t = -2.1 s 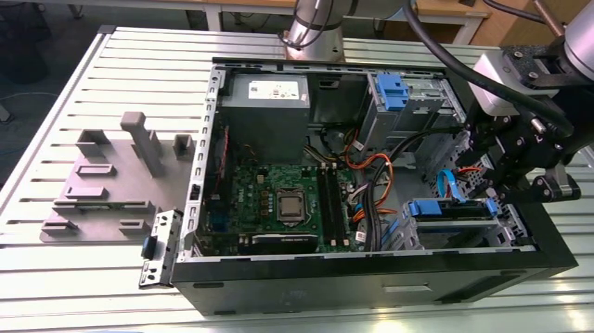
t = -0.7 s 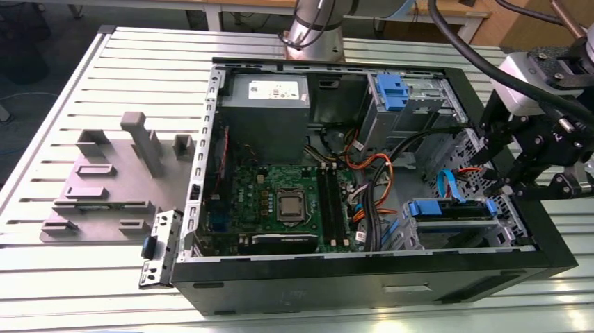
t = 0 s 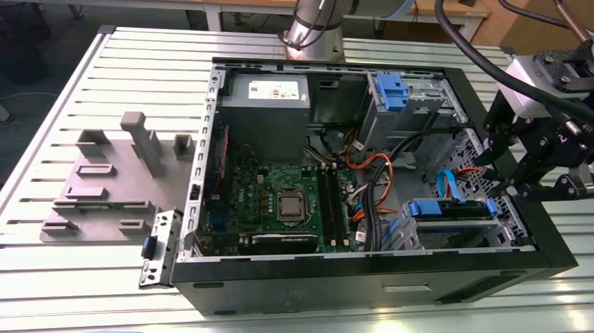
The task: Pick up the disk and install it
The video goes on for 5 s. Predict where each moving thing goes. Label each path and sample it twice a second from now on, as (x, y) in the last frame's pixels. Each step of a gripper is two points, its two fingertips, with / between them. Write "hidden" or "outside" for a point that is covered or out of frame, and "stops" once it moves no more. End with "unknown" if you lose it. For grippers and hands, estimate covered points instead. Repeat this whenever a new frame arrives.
gripper: (489, 164)/(505, 192) (492, 165)/(508, 193) (493, 166)/(508, 194) (493, 168)/(508, 195) (493, 168)/(508, 195) (493, 168)/(508, 195) (496, 175)/(503, 189) (499, 181)/(500, 183) (499, 182)/(500, 182) (499, 182)/(500, 182) (497, 177)/(502, 187)

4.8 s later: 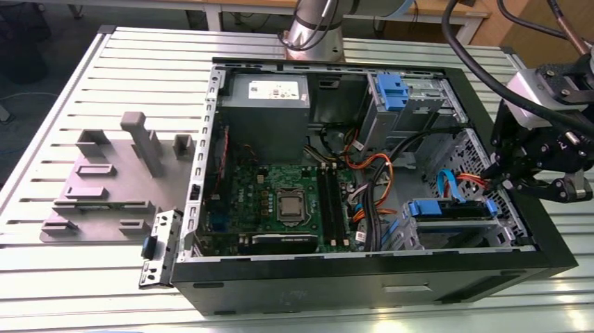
gripper: (498, 180)/(501, 184) (497, 177)/(502, 187) (496, 176)/(503, 188) (494, 173)/(505, 192) (493, 173)/(505, 192) (491, 171)/(503, 190) (490, 170)/(501, 189) (489, 171)/(501, 189) (489, 171)/(501, 189) (492, 176)/(498, 185) (493, 178)/(496, 183)

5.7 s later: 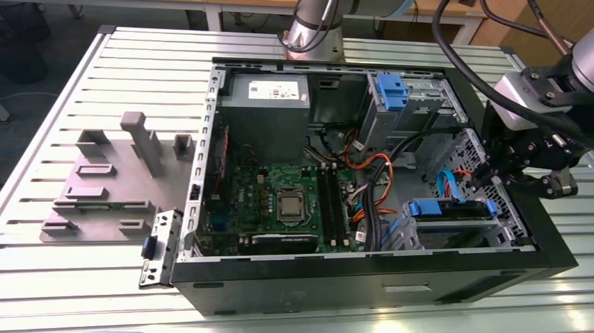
orange power cable with black connector: (465, 176) (466, 178) (466, 181) (466, 183) stops
gripper: (488, 178)/(490, 182) (488, 181)/(491, 186) (488, 187)/(491, 192) (489, 191)/(492, 196) (490, 193)/(493, 198) (490, 193)/(493, 198) (490, 195)/(493, 200) (491, 197)/(494, 202) (490, 198)/(493, 203) (490, 198)/(493, 203) (487, 193)/(496, 208)

